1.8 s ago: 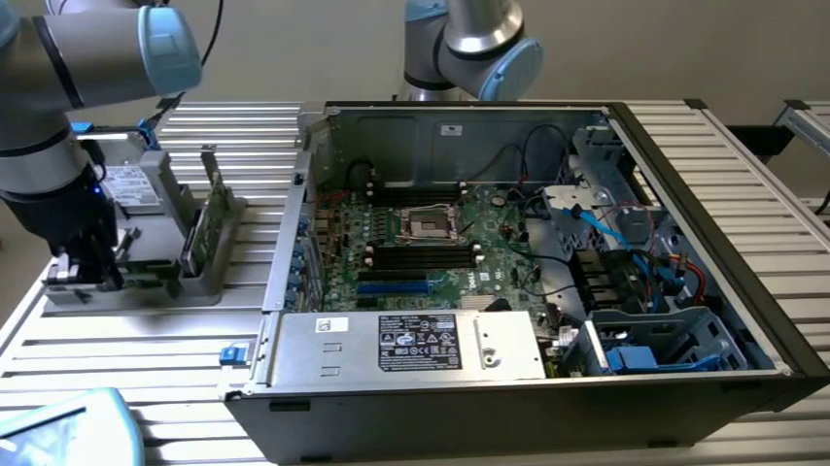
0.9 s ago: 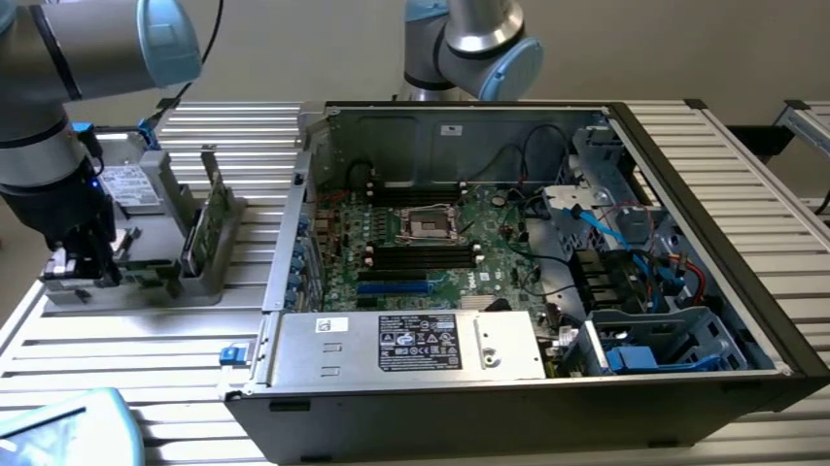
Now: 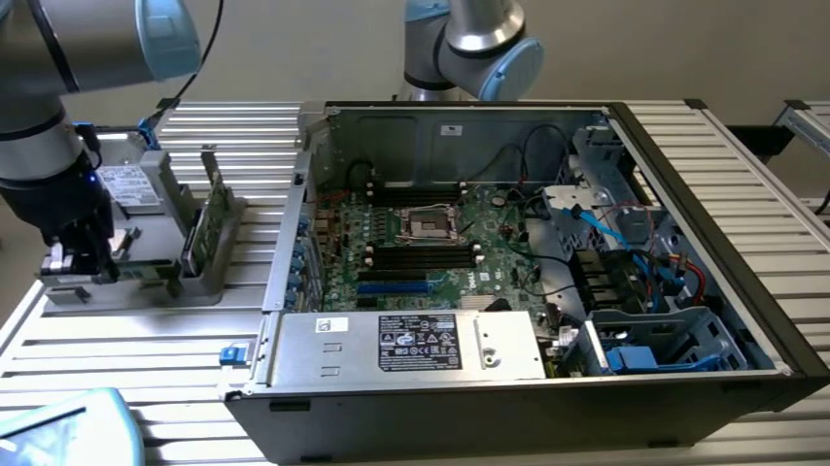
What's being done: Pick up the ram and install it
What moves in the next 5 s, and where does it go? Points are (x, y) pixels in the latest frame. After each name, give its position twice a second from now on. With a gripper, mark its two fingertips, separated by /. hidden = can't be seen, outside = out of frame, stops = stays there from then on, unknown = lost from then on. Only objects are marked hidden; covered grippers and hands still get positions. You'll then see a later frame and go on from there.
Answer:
green RAM stick: (106, 269) (102, 266) (96, 261) (91, 253) (90, 243) (93, 231) (95, 223) (96, 218) (97, 218) (104, 217) (112, 216)
gripper: (105, 276)/(104, 279) (101, 271)/(100, 273) (99, 263)/(98, 266) (100, 254)/(99, 257) (100, 245)/(99, 248) (104, 233)/(102, 236) (107, 224)/(106, 226) (110, 219)/(109, 221) (111, 217)/(110, 220) (113, 217)/(112, 220) (120, 217)/(119, 220)

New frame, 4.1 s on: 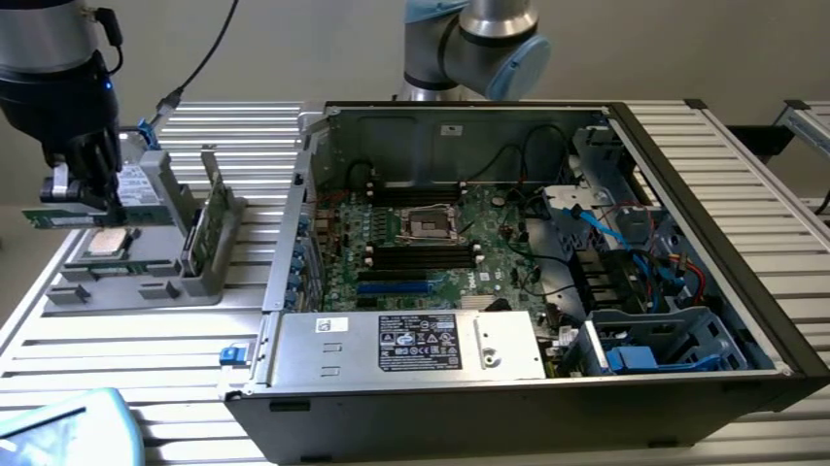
green RAM stick: (97, 217) (106, 217) (114, 216) (122, 216) (130, 215) (139, 211) (149, 205) (159, 200) (169, 194) (179, 188) (193, 185)
gripper: (112, 217)/(111, 220) (114, 217)/(113, 220) (122, 217)/(121, 220) (132, 217)/(131, 220) (143, 217)/(142, 220) (151, 212)/(150, 215) (162, 208)/(161, 210) (171, 201)/(170, 204) (181, 195)/(181, 198) (192, 189)/(191, 192) (203, 184)/(202, 187)

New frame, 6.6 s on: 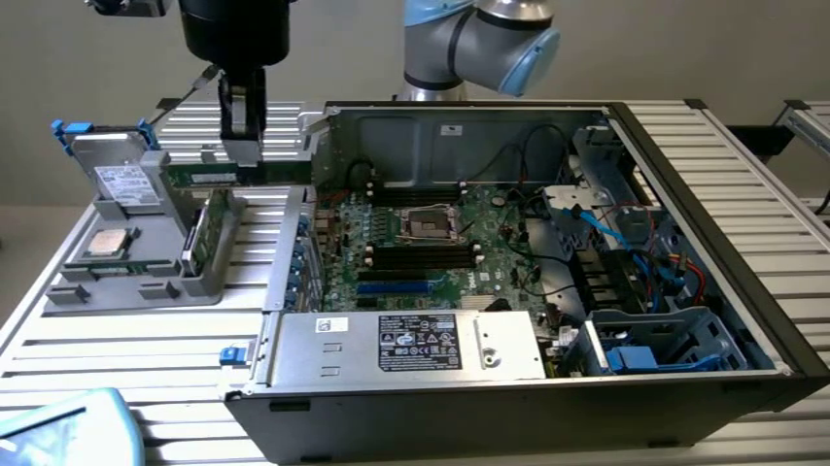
green RAM stick: (239, 175) (260, 172) (283, 170) (304, 168) (322, 168) (342, 167) (359, 167) (371, 168) (384, 169) (396, 170) (409, 171)
gripper: (252, 175)/(252, 178) (272, 173)/(272, 175) (294, 170)/(294, 173) (314, 168)/(314, 171) (332, 168)/(332, 171) (351, 168)/(352, 171) (372, 167)/(372, 170) (389, 164)/(390, 166) (399, 163)/(400, 166) (408, 167)/(409, 169) (416, 172)/(417, 174)

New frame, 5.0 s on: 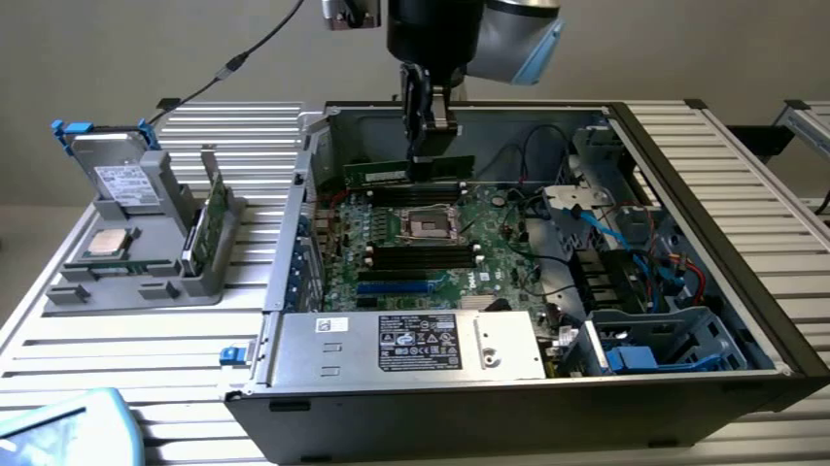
green RAM stick: (409, 171) (416, 177) (421, 184) (425, 188) (427, 192) (428, 194) stops
gripper: (416, 172)/(417, 174) (424, 178)/(425, 180) (429, 184)/(430, 186) (432, 189)/(432, 191) (434, 193)/(435, 195) (437, 197)/(437, 199) stops

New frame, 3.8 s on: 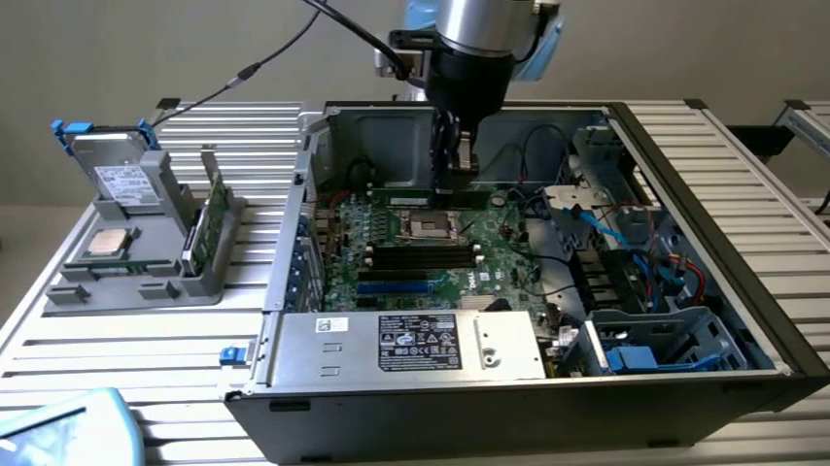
green RAM stick: (431, 199) (431, 199) (432, 199) (432, 198) (433, 198) (433, 203) (432, 209) (431, 215) (431, 221) (429, 225) (428, 229)
gripper: (437, 201)/(437, 203) (439, 199)/(440, 201) (439, 199)/(439, 201) (439, 199)/(439, 201) (439, 199)/(439, 201) (439, 205)/(439, 207) (439, 211)/(439, 213) (438, 217)/(439, 219) (436, 223)/(436, 225) (435, 228)/(435, 230) (434, 231)/(434, 233)

